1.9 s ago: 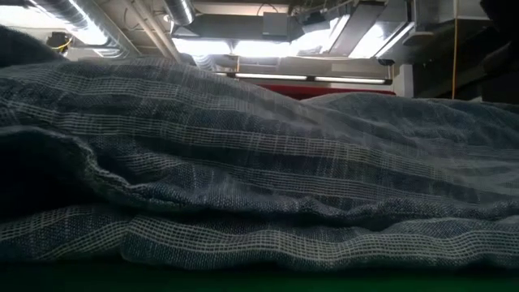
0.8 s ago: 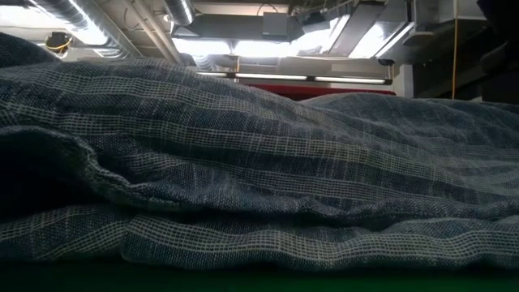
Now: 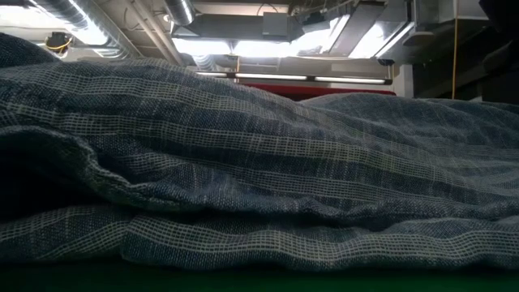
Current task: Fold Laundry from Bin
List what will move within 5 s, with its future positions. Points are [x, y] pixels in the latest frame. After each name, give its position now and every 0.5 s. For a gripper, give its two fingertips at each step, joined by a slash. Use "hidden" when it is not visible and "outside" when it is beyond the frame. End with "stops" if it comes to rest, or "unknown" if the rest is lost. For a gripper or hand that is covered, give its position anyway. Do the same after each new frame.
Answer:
blue plaid garment: [259, 166] [259, 166] [259, 166] [259, 166] [259, 166] [259, 166] [259, 167] [259, 169] [255, 169] [270, 153] [399, 137]

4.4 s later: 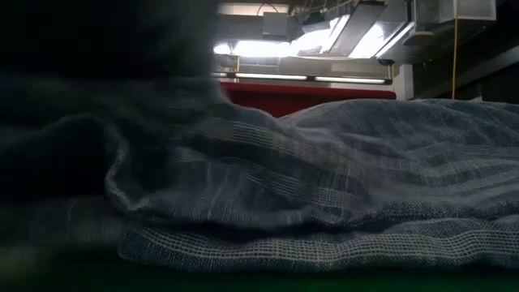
blue plaid garment: [239, 158] [393, 134] [422, 148] [422, 151] [422, 154] [423, 158] [423, 158] [423, 158] [421, 160] [414, 166] [410, 167]
robot's left gripper: outside outside outside outside outside outside outside outside [412, 74]/[427, 63] [317, 125]/[326, 121] [297, 119]/[305, 114]

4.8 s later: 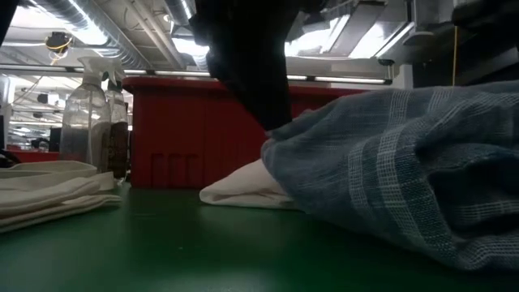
blue plaid garment: [410, 169] [412, 164] [414, 160] [415, 158] [415, 158] [424, 148] [425, 158] [424, 156] [423, 156] [423, 169] [423, 171]
robot's left gripper: [277, 134]/[283, 132] [343, 84]/[355, 75] [356, 62]/[369, 50] [351, 57]/[364, 45] [326, 49]/[337, 41] [339, 79]/[353, 71] [361, 115]/[376, 108] [413, 12]/outside outside outside outside

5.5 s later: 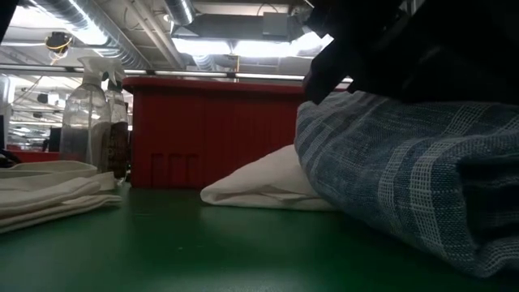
blue plaid garment: [423, 169] [423, 169] [423, 169] [423, 169] [426, 172] [428, 158] stops
robot's left gripper: outside outside outside outside outside outside outside outside [503, 8]/outside [391, 9]/outside [298, 156]/[358, 127]

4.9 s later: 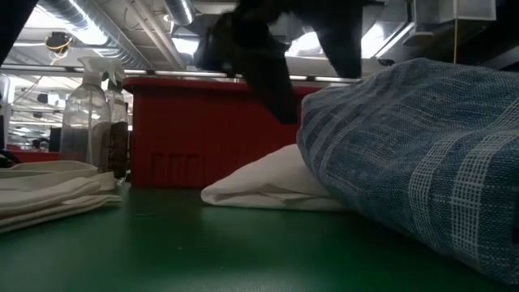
blue plaid garment: [430, 158] [428, 162] [427, 166] [402, 171] [344, 178] [314, 179] [308, 178] stops
robot's left gripper: [290, 118]/[346, 77] [335, 204]/[399, 185] [329, 226]/[391, 211] [343, 234]/[348, 233] [233, 207]/[234, 207] [168, 204]/[168, 204] [171, 203]/[175, 203] [164, 202]/[185, 202] [161, 203]/[183, 202] [163, 202]/[185, 201] [165, 201]/[188, 200]

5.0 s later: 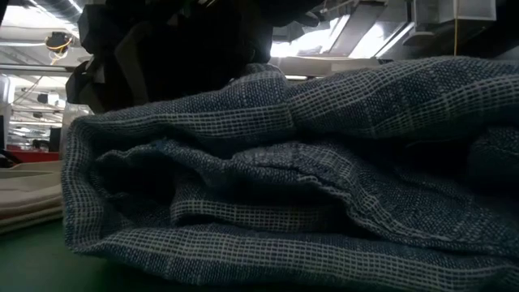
blue plaid garment: [304, 178] [307, 177] [317, 175] [322, 174] [320, 172] [304, 158] [360, 135] [405, 103] [418, 85] [417, 86] [410, 94]
robot's left gripper: [165, 201]/[188, 200] [171, 201]/[195, 199] [179, 200]/[203, 197] [188, 197]/[213, 194] [190, 197]/[214, 194] [205, 192]/[206, 192] [293, 50]/[293, 50] outside outside outside outside

